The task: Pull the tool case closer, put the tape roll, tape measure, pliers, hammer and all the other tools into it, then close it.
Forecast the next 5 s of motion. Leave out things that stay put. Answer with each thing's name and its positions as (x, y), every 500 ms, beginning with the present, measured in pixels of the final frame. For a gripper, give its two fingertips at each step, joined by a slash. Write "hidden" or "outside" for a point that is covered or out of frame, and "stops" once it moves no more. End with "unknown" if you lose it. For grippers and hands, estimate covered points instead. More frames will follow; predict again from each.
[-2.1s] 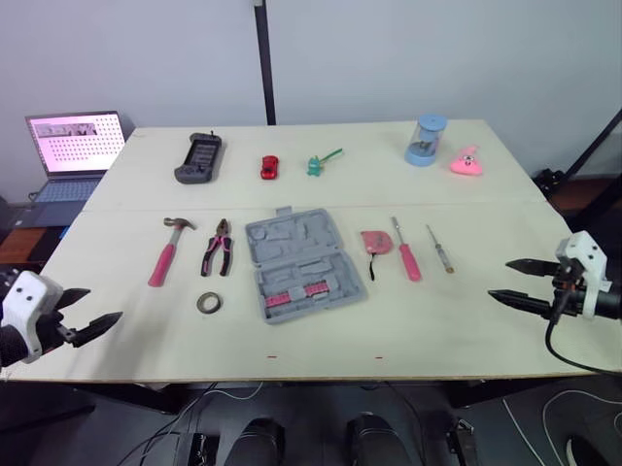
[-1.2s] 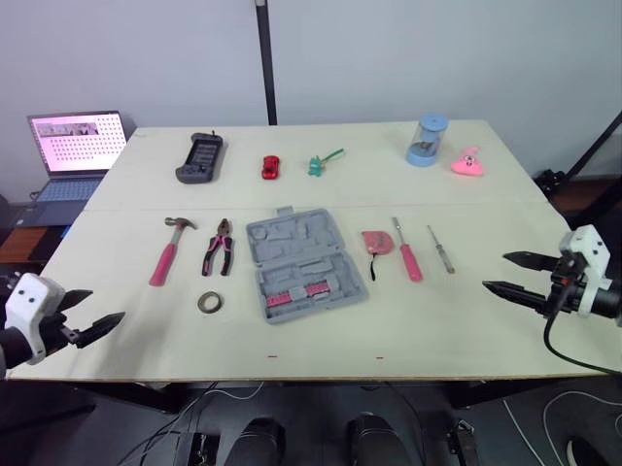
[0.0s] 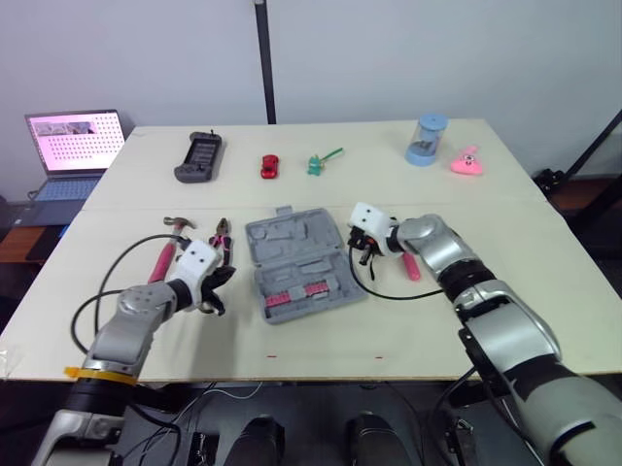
grey tool case: (304, 265) (298, 266) (295, 269) (298, 275) (304, 274) (313, 292) (318, 308) (319, 323) (320, 329) stops
left gripper: (234, 268)/(236, 271) (243, 266)/(245, 269) (250, 267)/(252, 269) (253, 271)/(255, 273) (259, 271)/(259, 273) (268, 282)/(269, 285) (271, 299)/(271, 302) (270, 313)/(270, 316) (270, 320)/(270, 323) (263, 318)/(263, 321) (236, 308)/(237, 311)
right gripper: (349, 241)/(348, 245) (341, 248)/(341, 252) (338, 253)/(338, 257) (342, 255)/(342, 259) (339, 259)/(338, 262) (354, 284)/(353, 287) (360, 300)/(359, 302) (362, 311)/(361, 314) (363, 317)/(363, 319) (370, 317)/(370, 320) (393, 314)/(392, 318)

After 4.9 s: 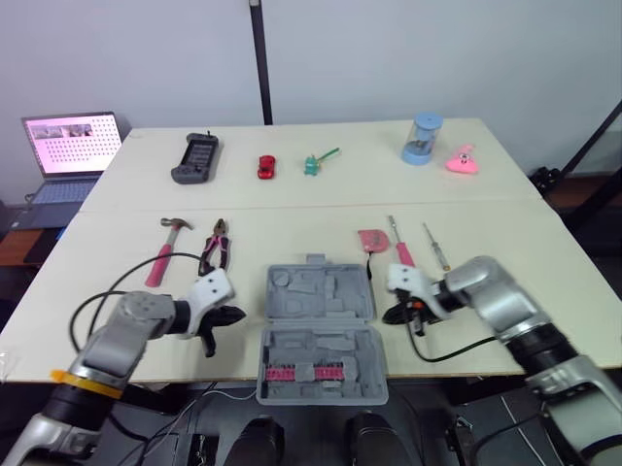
black tape roll: hidden (207, 303) (207, 303) (210, 302) (216, 299) (211, 301) (211, 302) (214, 303) (229, 281) (246, 255) (261, 260)
left gripper: (245, 313)/(246, 316) (183, 290)/(190, 296) (139, 304)/(163, 317) (113, 314)/(151, 333) (157, 309)/(187, 324) (218, 293)/(225, 301) (215, 298)/(232, 305) (214, 300)/(235, 304) (233, 278)/(246, 283) (255, 253)/(259, 259) (270, 257)/(273, 264)
right gripper: (383, 317)/(382, 321) (436, 292)/(435, 299) (433, 270)/(427, 290) (408, 245)/(403, 279) (344, 226)/(350, 269) (344, 233)/(348, 276) (346, 229)/(348, 273) (350, 230)/(350, 274) (347, 234)/(345, 278) (343, 239)/(337, 284) (349, 246)/(341, 289)

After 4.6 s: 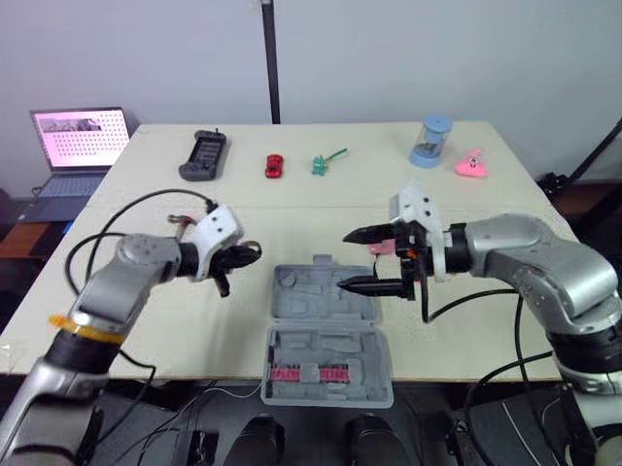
black tape roll: (249, 251) (263, 262) (278, 272) (283, 277) stops
left gripper: (258, 249)/(260, 255) (272, 258)/(275, 265) (287, 267)/(290, 275) (294, 273)/(294, 283) (292, 256)/(294, 272) (291, 253)/(295, 270) (292, 267)/(295, 280) (293, 264)/(297, 276) (226, 271)/(243, 284) (114, 292)/(152, 307) (139, 271)/(174, 291)
right gripper: (342, 240)/(336, 284) (350, 247)/(342, 290) (357, 254)/(347, 296) (361, 256)/(349, 296) (362, 255)/(349, 295) (361, 253)/(348, 293) (360, 251)/(347, 291) (364, 247)/(351, 286) (424, 261)/(403, 293) (520, 287)/(487, 309) (497, 266)/(462, 286)

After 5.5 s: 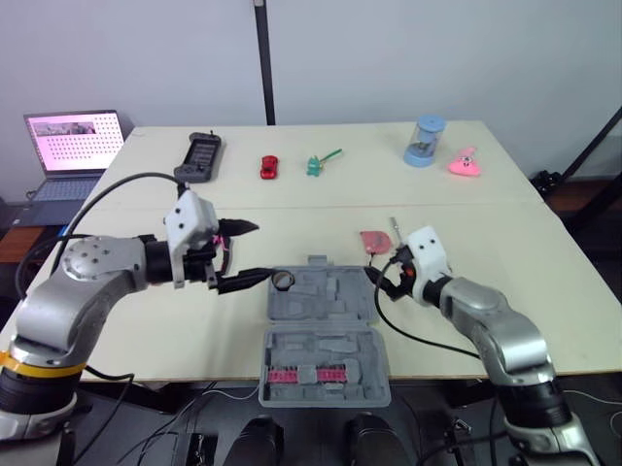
pink tape measure: (376, 243) (375, 242) (375, 242) (372, 243) (371, 251) (387, 274) (397, 304) (391, 321) stops
left gripper: (259, 227)/(276, 271) (255, 229)/(275, 270) (251, 230)/(274, 269) (251, 234)/(275, 271) (258, 241)/(282, 279) (274, 253)/(291, 292) (279, 259)/(294, 300) (280, 266)/(294, 306) (274, 273)/(289, 315) (265, 278)/(281, 319) (259, 279)/(276, 319)
right gripper: (396, 252)/(363, 267) (384, 254)/(363, 264) (372, 255)/(362, 261) (369, 258)/(365, 261) (378, 268)/(375, 271) (391, 294)/(389, 297) (394, 324)/(392, 328) (391, 342)/(389, 346) (431, 316)/(405, 337) (397, 299)/(402, 342) (385, 303)/(393, 344)

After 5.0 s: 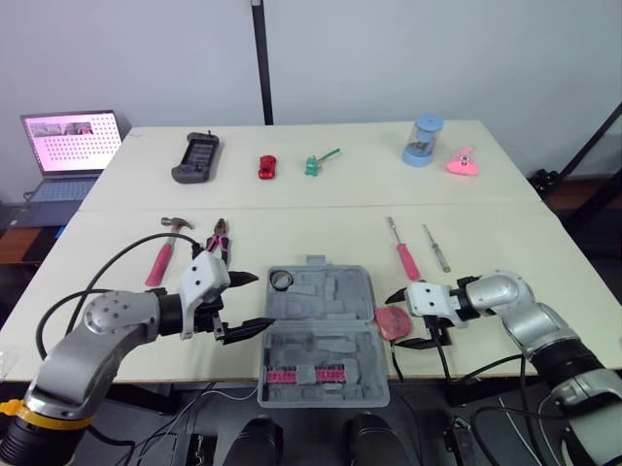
pink tape measure: (393, 323) (388, 293) (383, 262) (353, 272) (353, 279) stops
left gripper: (259, 279)/(276, 319) (258, 280)/(276, 320) (257, 281)/(275, 321) (252, 292)/(272, 329) (252, 292)/(273, 329) (254, 285)/(274, 323) (254, 285)/(274, 323) (255, 282)/(275, 320) (255, 279)/(275, 316) (243, 281)/(264, 315) (172, 289)/(206, 307)
right gripper: (385, 303)/(393, 344) (380, 275)/(386, 311) (376, 246)/(380, 279) (352, 261)/(357, 286) (352, 267)/(353, 290) (350, 268)/(350, 293) (351, 262)/(353, 292) (355, 252)/(354, 279) (353, 268)/(349, 282) (364, 267)/(356, 283) (432, 254)/(407, 279)

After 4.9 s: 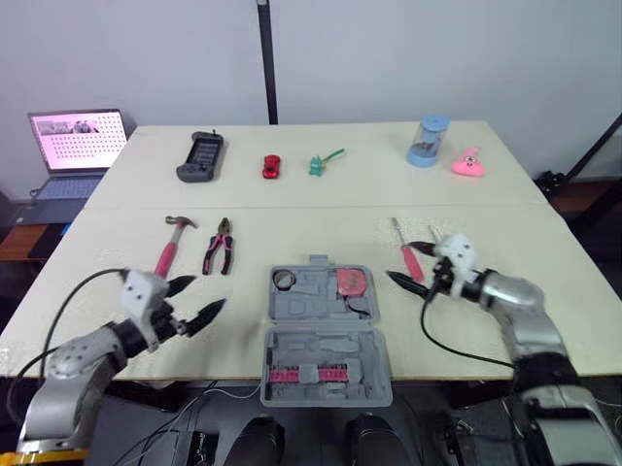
pink and black pliers: (220, 247) (219, 248) (220, 248) (220, 247) (220, 247) (220, 247) (220, 247) (221, 246) (238, 242) (265, 261) (294, 294)
left gripper: (196, 277)/(226, 299) (75, 336)/(122, 338) (81, 323)/(128, 330) (114, 290)/(156, 301) (152, 265)/(191, 271) (183, 233)/(218, 230) (201, 239)/(234, 239) (208, 243)/(235, 244) (232, 235)/(252, 247) (268, 250)/(277, 272) (304, 281)/(303, 311)
right gripper: (407, 244)/(386, 272) (534, 296)/(493, 308) (519, 273)/(480, 289) (428, 245)/(408, 275) (357, 247)/(353, 288) (362, 251)/(355, 291) (368, 248)/(357, 286) (364, 240)/(351, 278) (360, 234)/(350, 276) (342, 250)/(337, 291) (315, 278)/(316, 314)

